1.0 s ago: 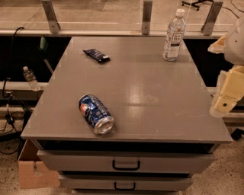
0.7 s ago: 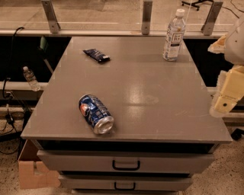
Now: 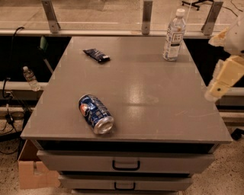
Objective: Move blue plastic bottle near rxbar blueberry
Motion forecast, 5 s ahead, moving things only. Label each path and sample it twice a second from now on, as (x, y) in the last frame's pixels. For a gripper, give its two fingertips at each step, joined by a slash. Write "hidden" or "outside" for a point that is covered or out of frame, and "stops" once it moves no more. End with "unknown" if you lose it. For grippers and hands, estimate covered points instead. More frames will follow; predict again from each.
clear plastic water bottle with white cap: (175, 37) (175, 37) (175, 37) (175, 37) (175, 37) (175, 37) (175, 37) (174, 37) (171, 37) (173, 33) (177, 26)
robot gripper: (209, 98)/(210, 42) (199, 81)/(209, 36) (190, 66)/(206, 29) (188, 64)/(205, 30) (183, 61)/(203, 32) (175, 58)/(188, 35) (167, 54)/(176, 37) (162, 51)/(169, 38) (161, 48)/(165, 40) (163, 44)/(167, 36) (166, 38)/(170, 30)

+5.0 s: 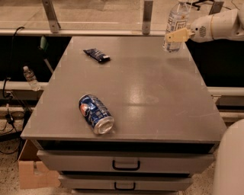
clear plastic water bottle with white cap: (177, 26) (161, 29) (145, 35) (132, 39) (123, 38) (119, 36) (118, 37) (118, 37) stops
robot gripper: (166, 38)/(170, 30) (151, 42)/(155, 33) (137, 47)/(140, 38) (124, 51)/(127, 42) (116, 50)/(119, 40) (112, 48)/(115, 39) (112, 49)/(115, 40) (112, 49)/(114, 40) (112, 50)/(114, 41) (114, 54)/(115, 40) (116, 57)/(116, 39)

